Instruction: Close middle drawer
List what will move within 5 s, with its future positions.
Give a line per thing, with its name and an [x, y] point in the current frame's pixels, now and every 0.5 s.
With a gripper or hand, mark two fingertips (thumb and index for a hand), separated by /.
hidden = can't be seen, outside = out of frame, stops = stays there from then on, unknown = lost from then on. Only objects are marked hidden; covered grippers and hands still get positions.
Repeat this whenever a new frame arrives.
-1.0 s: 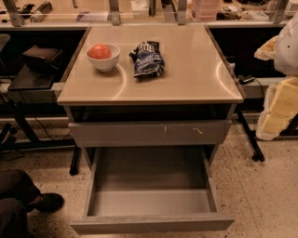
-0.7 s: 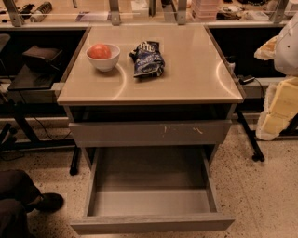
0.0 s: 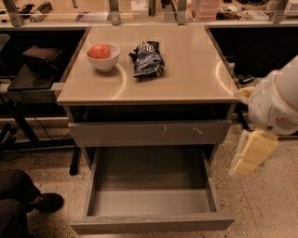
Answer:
gray wooden drawer: [151, 190] [151, 190] [151, 190] [151, 190] [151, 190] [151, 190] [151, 190] [151, 190] [151, 190] [151, 180] [151, 179]
white robot gripper with yellow fingers: [235, 94]/[235, 176] [226, 139]/[228, 207] [218, 183]/[221, 236] [214, 187]/[216, 236] [202, 197]/[201, 236] [199, 209]/[197, 236] [203, 214]/[202, 236] [197, 223]/[195, 236] [185, 227]/[182, 236] [178, 219]/[174, 236] [183, 216]/[179, 236]

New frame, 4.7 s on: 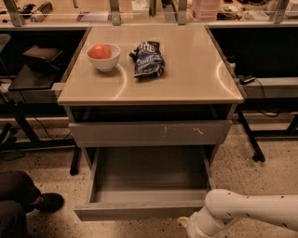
gray wooden drawer: [151, 180] [151, 178] [151, 174] [151, 169] [151, 164] [151, 158] [150, 153] [150, 150] stops
white robot gripper with yellow fingers: [178, 219]/[174, 236] [185, 215]/[181, 236] [188, 208]/[184, 236] [191, 200]/[186, 236] [194, 192]/[187, 235] [192, 185]/[185, 228] [191, 177]/[183, 219] [191, 166]/[181, 205] [191, 156]/[180, 192] [192, 152]/[180, 188] [195, 160]/[183, 201]
human hand: outside outside outside outside outside [0, 200]/[13, 206] [2, 196]/[21, 203] [4, 192]/[28, 199] outside outside outside

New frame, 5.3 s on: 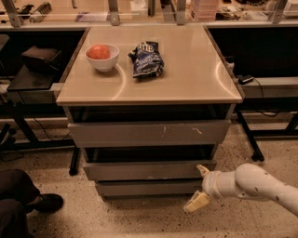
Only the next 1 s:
white robot gripper with yellow fingers: [197, 166]/[185, 210] [193, 168]/[182, 212] [186, 167]/[177, 207]

